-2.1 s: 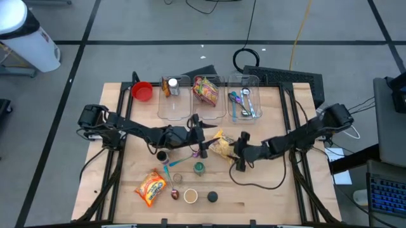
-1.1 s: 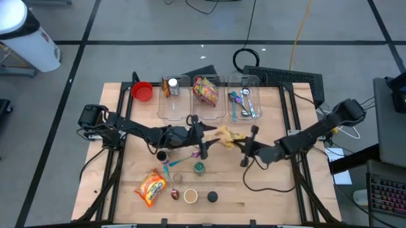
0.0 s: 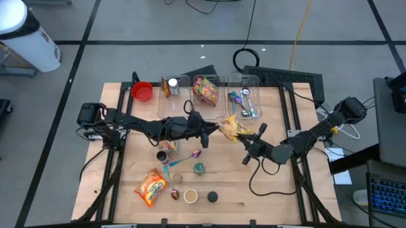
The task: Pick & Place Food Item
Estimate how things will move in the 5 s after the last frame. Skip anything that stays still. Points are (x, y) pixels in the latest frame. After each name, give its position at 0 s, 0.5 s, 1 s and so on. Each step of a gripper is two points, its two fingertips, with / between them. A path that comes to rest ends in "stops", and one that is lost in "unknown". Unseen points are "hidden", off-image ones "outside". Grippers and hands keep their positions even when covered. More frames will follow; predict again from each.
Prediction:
yellow snack bag: (234, 129) (220, 113) (208, 97) (209, 86) (217, 82) (216, 80) (215, 80) (215, 80) (215, 83) (216, 86) (216, 88)
robot's left gripper: (218, 124)/(219, 125) (218, 117)/(218, 117) (208, 92)/(208, 92) (209, 78)/(209, 78) (216, 75)/(216, 75) (214, 72)/(214, 72) (212, 74)/(212, 74) (210, 72)/(210, 72) (210, 73)/(210, 73) (213, 81)/(213, 81) (212, 90)/(213, 90)
robot's right gripper: (236, 134)/(236, 134) (232, 143)/(232, 141) (236, 149)/(238, 138) (239, 149)/(241, 139) stops

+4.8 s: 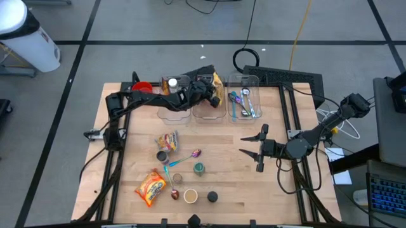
blue multicolored candy bag: (167, 141) (167, 141) (167, 141) (167, 141) (167, 141) hidden (167, 141) (168, 140) (176, 132) (195, 111) (200, 95)
robot's left gripper: (214, 87)/(214, 87) (214, 91)/(215, 91) (202, 86)/(208, 93) (182, 117)/(186, 126) (178, 137)/(180, 146) (178, 142)/(179, 153) (172, 138)/(173, 149) (172, 141)/(173, 146) (179, 134)/(179, 135) (196, 105)/(196, 105) (200, 86)/(200, 86)

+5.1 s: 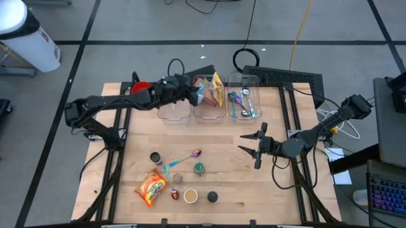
blue multicolored candy bag: (200, 92) (203, 101) (204, 103) (204, 103) (201, 103) (201, 103) (202, 105) (208, 110) stops
robot's left gripper: (198, 87)/(198, 87) (202, 92)/(202, 92) (201, 94)/(202, 94) (203, 98)/(203, 98) (196, 98)/(196, 98) (195, 100)/(196, 101) (191, 97)/(197, 100) (188, 98)/(194, 105) (168, 137)/(170, 147) (155, 153)/(158, 163) (156, 152)/(160, 162)

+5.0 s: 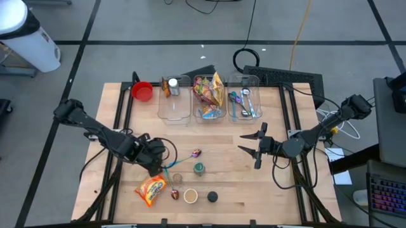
robot's left gripper: (156, 152)/(160, 162) (158, 152)/(161, 162) (150, 149)/(155, 159) (149, 148)/(155, 159) (149, 149)/(154, 162) (147, 143)/(153, 156) (150, 142)/(155, 156) (150, 143)/(156, 156) (152, 144)/(157, 157) stops

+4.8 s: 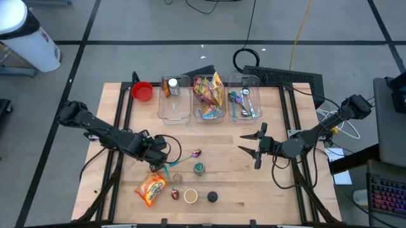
spice jar with purple label: hidden hidden (175, 96) hidden hidden hidden (183, 87) stops
robot's left gripper: (154, 147)/(157, 155) (160, 139)/(163, 147) (166, 95)/(171, 104) (174, 81)/(179, 89) (179, 81)/(183, 87) (180, 82)/(185, 87) (177, 79)/(184, 90) (186, 93)/(189, 103) (177, 112)/(179, 123) stops
robot's right gripper: (238, 146)/(240, 137) (238, 146)/(240, 137) (238, 146)/(240, 137) (238, 146)/(240, 137) (238, 146)/(240, 137) (238, 146)/(240, 137) (238, 146)/(240, 137) (238, 146)/(240, 138) (231, 160)/(230, 151) (223, 193)/(219, 179) (214, 207)/(209, 194)

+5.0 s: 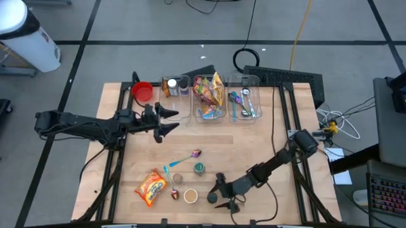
black-lidded spice jar: (213, 197) (211, 193) (210, 168) (210, 145) (208, 134) (207, 134) (207, 134) (205, 132) (193, 118) (169, 96) (162, 96)
robot's left gripper: (179, 112)/(180, 123) (179, 113)/(179, 122) (182, 116)/(182, 125) (198, 124)/(199, 135) (205, 129)/(205, 140) (207, 125)/(207, 136) (209, 121)/(210, 136) (208, 126)/(209, 135) (191, 110)/(193, 119) (165, 87)/(171, 93) (160, 91)/(165, 95)
robot's right gripper: (214, 207)/(209, 194) (210, 201)/(207, 192) (213, 185)/(212, 178) (210, 150)/(211, 144) (208, 141)/(209, 135) (207, 141)/(208, 134) (207, 141)/(208, 134) (207, 141)/(209, 134) (211, 144)/(215, 131) (221, 145)/(223, 132) (222, 144)/(224, 131)

